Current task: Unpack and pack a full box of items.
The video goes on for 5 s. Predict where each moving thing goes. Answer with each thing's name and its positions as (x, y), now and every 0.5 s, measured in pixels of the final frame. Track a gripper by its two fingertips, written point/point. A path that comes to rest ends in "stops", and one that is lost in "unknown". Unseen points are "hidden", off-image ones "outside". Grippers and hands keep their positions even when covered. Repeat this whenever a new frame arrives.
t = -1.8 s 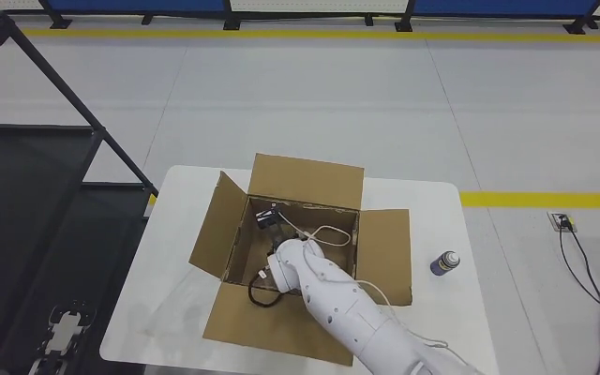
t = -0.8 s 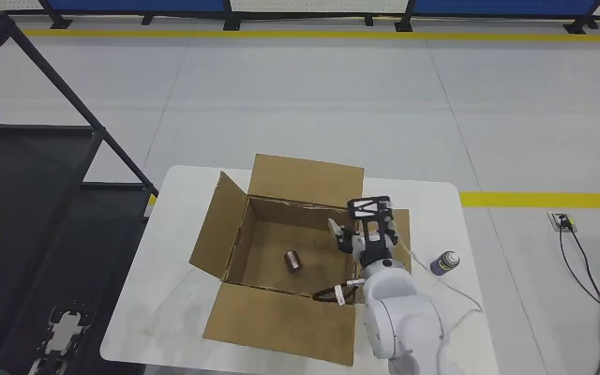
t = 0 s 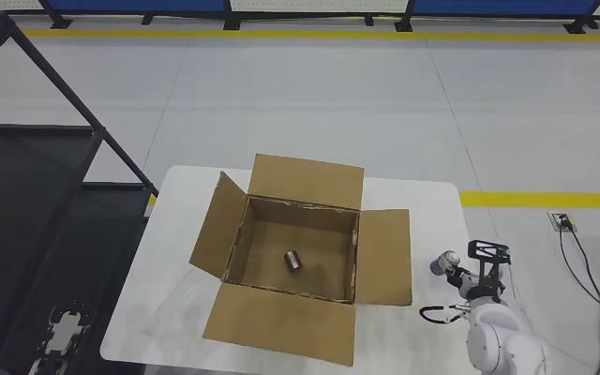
blue spray can: (444, 263) (445, 262) (446, 252) (405, 229) (319, 238) (313, 240) (317, 241) stops
robot's left gripper: (78, 303)/(72, 316) (78, 303)/(72, 316) (78, 303)/(72, 316) (78, 303)/(72, 316) (78, 303)/(72, 316) (78, 303)/(72, 316) (78, 303)/(72, 316) (78, 303)/(72, 316) (78, 303)/(72, 316) (122, 265)/(131, 272) (187, 241)/(215, 245)
robot's right gripper: (438, 257)/(498, 270) (425, 256)/(474, 267) (450, 243)/(465, 247) (398, 219)/(417, 218) (288, 242)/(303, 236) (301, 233)/(315, 229) (300, 238)/(325, 231) (298, 241)/(331, 233) (292, 248)/(351, 235) (323, 239)/(375, 234) (408, 231)/(431, 247)

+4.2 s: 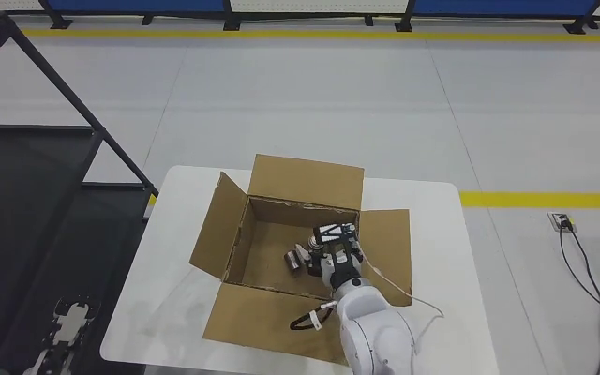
clear tape strip: (182, 293) (184, 288) (187, 283) (191, 279) stops
robot's left gripper: (82, 295)/(81, 307) (149, 249)/(168, 252) (205, 246)/(238, 253) (235, 255)/(269, 261) (238, 256)/(270, 257) (244, 257)/(277, 256) (247, 256)/(278, 249) (248, 257)/(281, 246) (241, 252)/(269, 248) (169, 272)/(180, 272) (202, 323)/(217, 325)
robot's right gripper: (293, 248)/(351, 234) (364, 233)/(403, 240) (403, 239)/(424, 253) (354, 250)/(369, 247) (329, 230)/(341, 238) (309, 230)/(326, 241) (290, 229)/(317, 238) (290, 225)/(319, 237) (299, 211)/(322, 223) (309, 206)/(331, 218) (358, 144)/(366, 175)

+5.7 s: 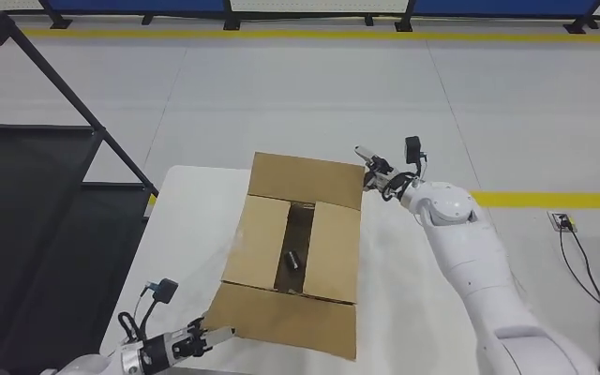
robot's left gripper: (223, 318)/(232, 332) (226, 280)/(246, 286) (240, 273)/(267, 278) (252, 262)/(286, 265) (258, 258)/(294, 261) (259, 253)/(294, 255) (213, 250)/(229, 241) (204, 282)/(207, 263) (194, 294)/(195, 273) (204, 298)/(191, 270) (203, 276)/(185, 248)
robot's right gripper: (357, 146)/(361, 179) (362, 149)/(356, 178) (347, 181)/(345, 207) (330, 178)/(335, 217) (325, 198)/(332, 236) (323, 210)/(330, 242) stops

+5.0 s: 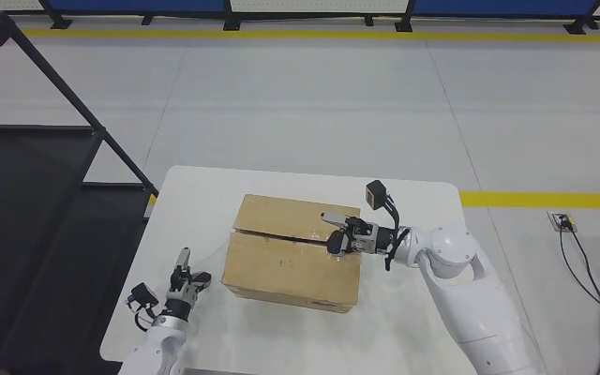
clear tape strip: (191, 274) (187, 269) (184, 267) (184, 269) (184, 266) (182, 261) (179, 255) (171, 247) (166, 240) (161, 233) (163, 235)
robot's left gripper: (203, 276)/(185, 248) (193, 256)/(176, 225) (179, 270)/(169, 237) (181, 278)/(169, 244) (194, 272)/(185, 238) (201, 264)/(190, 230) (204, 259)/(190, 226) (192, 244)/(170, 213) (188, 237)/(163, 207) (179, 231)/(150, 203) (185, 231)/(160, 202)

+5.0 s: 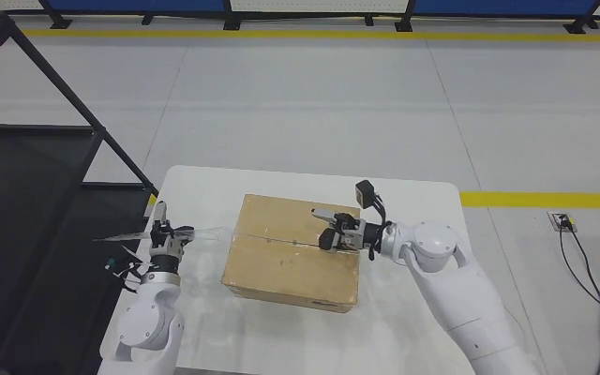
clear tape strip: (163, 235) (162, 232) (155, 232) (153, 227) (150, 221) (174, 214) (204, 207) (234, 201) (240, 199) (245, 202) (238, 204)
robot's left gripper: (185, 231)/(160, 202) (179, 229)/(149, 201) (173, 229)/(145, 203) (167, 223)/(153, 200) (184, 219)/(188, 198) (221, 216)/(244, 200) (244, 220)/(279, 210) (263, 217)/(305, 212) (266, 217)/(310, 214) (266, 219)/(315, 224) (279, 221)/(331, 232)
robot's right gripper: (314, 209)/(322, 240) (312, 207)/(321, 239) (313, 207)/(321, 239) (314, 207)/(322, 239) (318, 208)/(324, 240) (320, 208)/(326, 240) (324, 208)/(328, 240) (330, 209)/(331, 241) stops

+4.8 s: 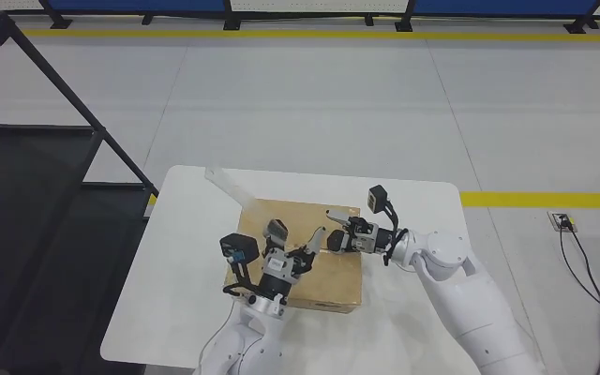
clear tape strip: (249, 203) (221, 206) (198, 208) (208, 205) (240, 201) (255, 202) (268, 205) (274, 207) (280, 210) (286, 226) (296, 265)
robot's left gripper: (274, 221)/(325, 229) (265, 214)/(308, 219) (229, 212)/(203, 202) (233, 203)/(188, 183) (266, 195)/(228, 166) (271, 199)/(235, 168) (289, 203)/(260, 171) (289, 202)/(261, 169) (269, 201)/(238, 168) (203, 219)/(166, 192) (169, 233)/(129, 207)
robot's right gripper: (329, 210)/(330, 241) (333, 211)/(332, 240) (343, 216)/(338, 240) (349, 222)/(336, 238) (347, 245)/(353, 231) (330, 277)/(352, 232) (305, 267)/(342, 229) (324, 231)/(325, 231) (350, 216)/(350, 215) (352, 216)/(353, 216) (343, 245)/(343, 245)

